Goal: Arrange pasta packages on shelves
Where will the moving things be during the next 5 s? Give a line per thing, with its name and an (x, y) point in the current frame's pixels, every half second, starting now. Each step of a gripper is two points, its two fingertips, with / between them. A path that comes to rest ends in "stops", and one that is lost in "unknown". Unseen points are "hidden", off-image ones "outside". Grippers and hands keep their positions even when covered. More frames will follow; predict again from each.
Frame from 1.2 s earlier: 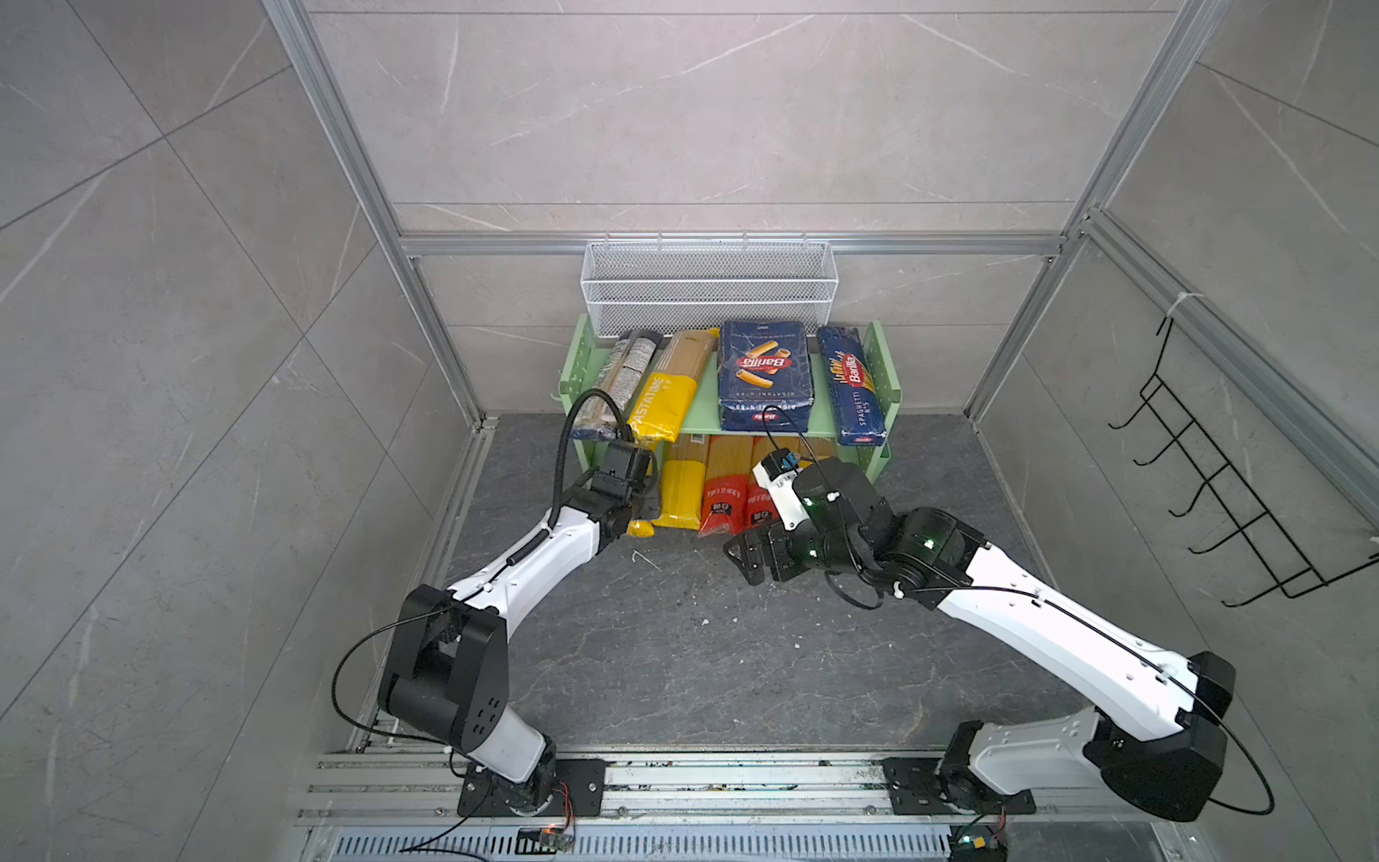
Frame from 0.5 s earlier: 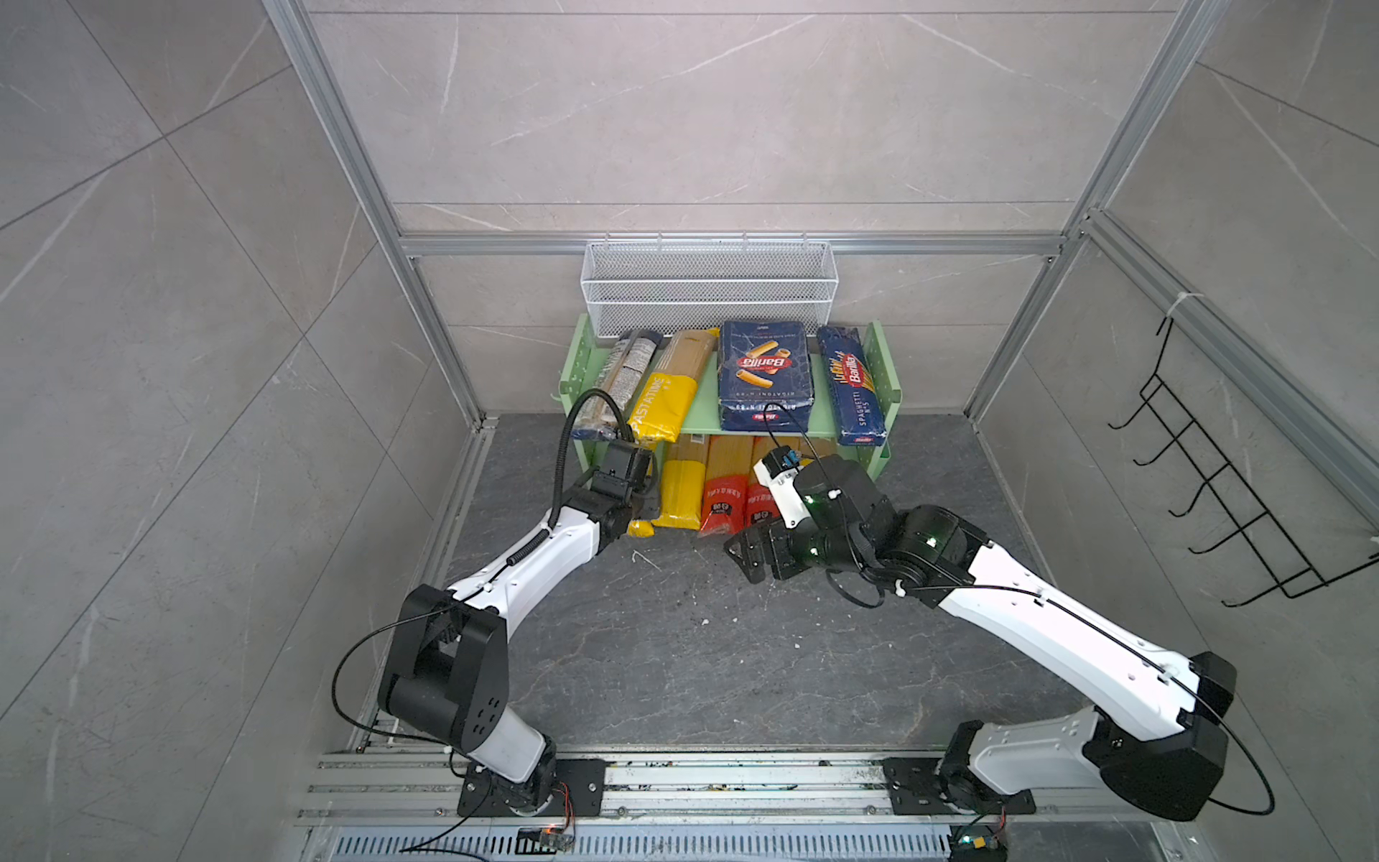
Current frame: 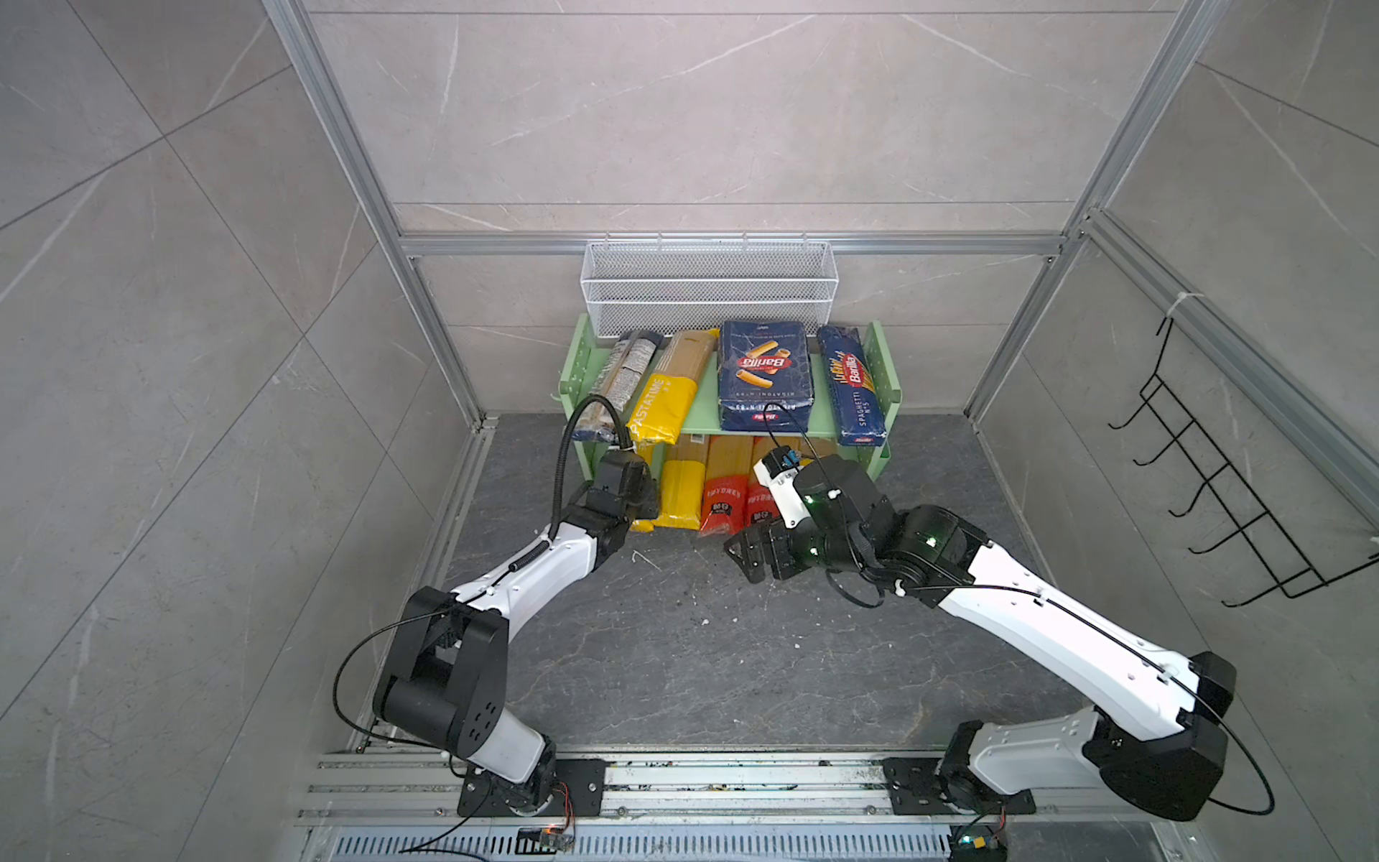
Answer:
robot's left gripper: (631, 482)/(643, 482) (632, 480)/(643, 480) (618, 463)/(655, 463) (614, 461)/(651, 458) (620, 478)/(658, 476) (595, 521)/(640, 518) (597, 565)/(645, 568) (577, 574)/(628, 576) (531, 563)/(582, 554) (506, 572)/(555, 561) (505, 558)/(551, 546)
robot's right gripper: (726, 548)/(778, 525) (726, 548)/(778, 526) (727, 548)/(778, 526) (738, 550)/(790, 528) (747, 553)/(798, 533) (767, 578)/(821, 558) (810, 585)/(870, 568) (854, 590)/(918, 580) (877, 553)/(941, 557) (910, 539)/(965, 559) (892, 533)/(942, 550)

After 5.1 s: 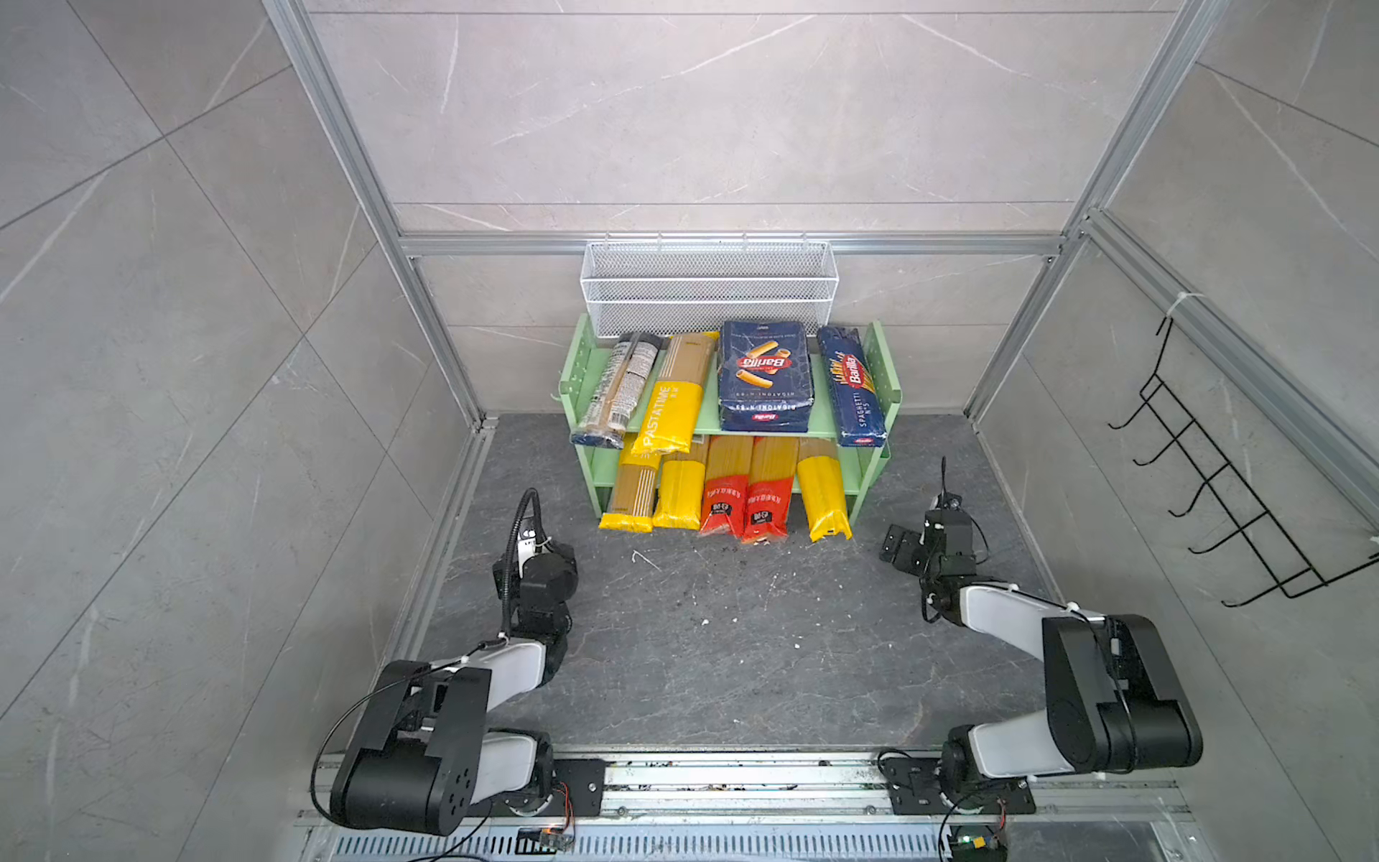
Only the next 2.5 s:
robot's right gripper: (890, 534)/(941, 550) (890, 524)/(943, 535) (871, 523)/(925, 527) (869, 530)/(922, 531) (865, 528)/(917, 528) (859, 530)/(910, 527)

